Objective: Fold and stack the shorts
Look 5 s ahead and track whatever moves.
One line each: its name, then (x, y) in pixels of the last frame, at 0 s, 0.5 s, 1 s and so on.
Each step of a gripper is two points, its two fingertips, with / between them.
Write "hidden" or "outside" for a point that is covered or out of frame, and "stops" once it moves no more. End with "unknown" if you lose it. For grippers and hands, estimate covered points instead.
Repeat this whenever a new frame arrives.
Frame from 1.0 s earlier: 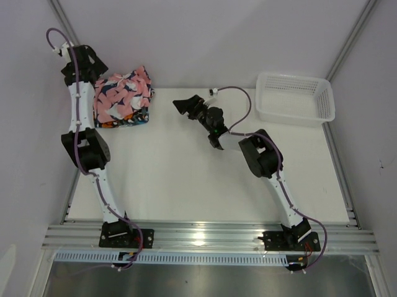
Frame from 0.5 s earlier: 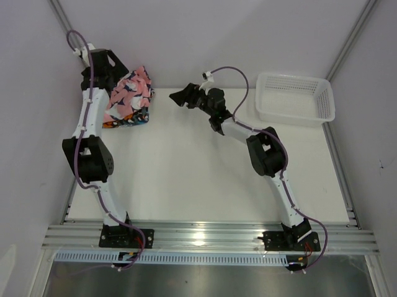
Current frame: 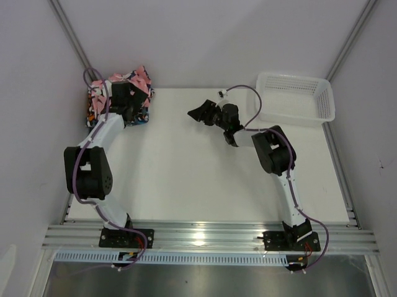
robot's left gripper: (135, 112)/(145, 96) (142, 112)/(147, 94) (143, 113)/(147, 97) (142, 109)/(143, 102) (129, 102)/(129, 102) (131, 100)/(131, 100) (138, 112)/(143, 100) (132, 103)/(138, 86) (131, 95)/(134, 79) (140, 103)/(142, 88) (138, 98)/(143, 83)
robot's right gripper: (188, 113)/(197, 116) (190, 110)/(197, 112) (195, 107)/(201, 110) stops

